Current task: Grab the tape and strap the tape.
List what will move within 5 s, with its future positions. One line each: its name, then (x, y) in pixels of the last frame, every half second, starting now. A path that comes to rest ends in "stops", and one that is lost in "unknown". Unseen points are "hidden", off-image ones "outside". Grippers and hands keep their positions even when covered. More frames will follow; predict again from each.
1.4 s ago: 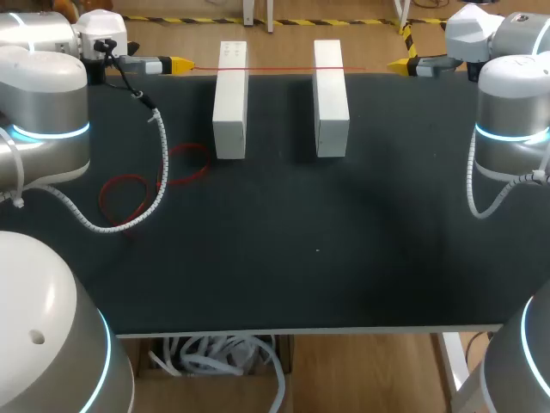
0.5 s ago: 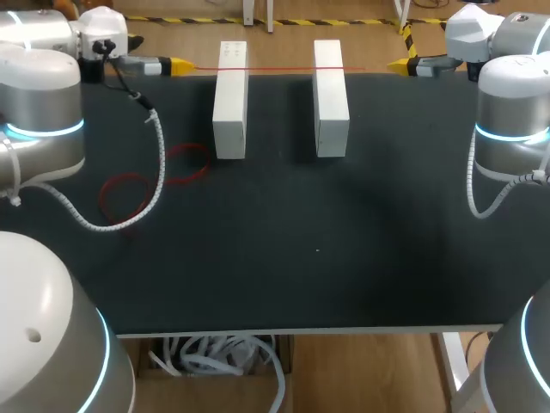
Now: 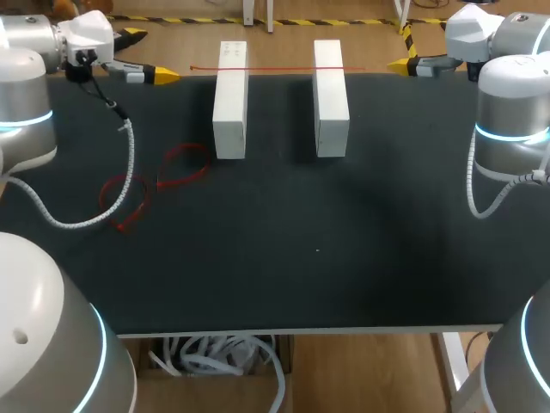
robot's left gripper: (161, 53) (174, 57) (180, 56) (177, 61) (181, 67) (184, 60) (191, 63) (191, 65) stops

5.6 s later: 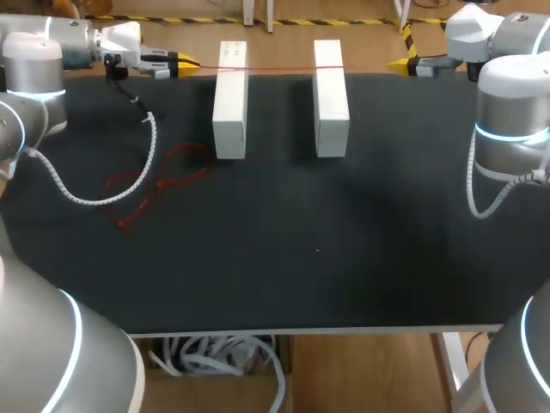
red zip tie: (279, 69) (287, 61) (299, 48) (319, 26) (322, 14) (321, 14) (323, 18) stops
robot's left gripper: (193, 64) (199, 43) (219, 16) outside outside outside (243, 2) stops
robot's right gripper: (416, 45) (416, 45) (416, 45) (416, 45) (416, 45) (416, 45) (416, 45) (416, 45) (404, 54) (401, 50) (381, 48)

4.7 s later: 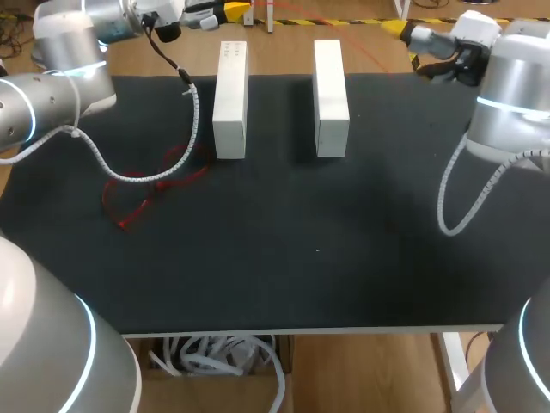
robot's right gripper: (401, 50) (374, 47) (388, 47) (385, 50) (390, 39) (384, 38) (374, 41) (385, 39) (387, 38) (387, 33) (387, 34)

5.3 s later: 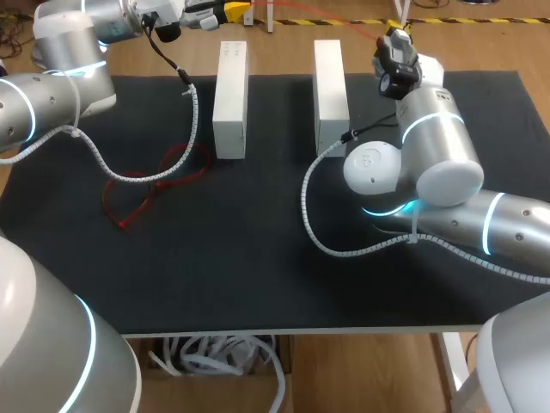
red zip tie: (327, 15) (327, 15) (327, 15) (328, 15) (328, 15) (326, 13) (324, 10) (321, 9) (315, 8) (307, 15) (305, 20)
robot's left gripper: (244, 2) (244, 2) (244, 2) (244, 2) (244, 2) outside outside outside outside outside outside

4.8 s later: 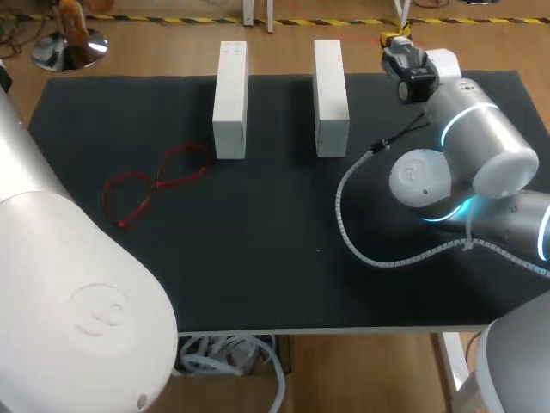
red zip tie: (304, 19) (305, 22) (310, 26) (314, 28) (315, 28) (316, 28) (316, 28) (316, 28) (316, 28) hidden hidden
robot's right gripper: (384, 40) (384, 39) (381, 44) (377, 21) (379, 16) (372, 8) (376, 7) (369, 4) (363, 5) outside outside

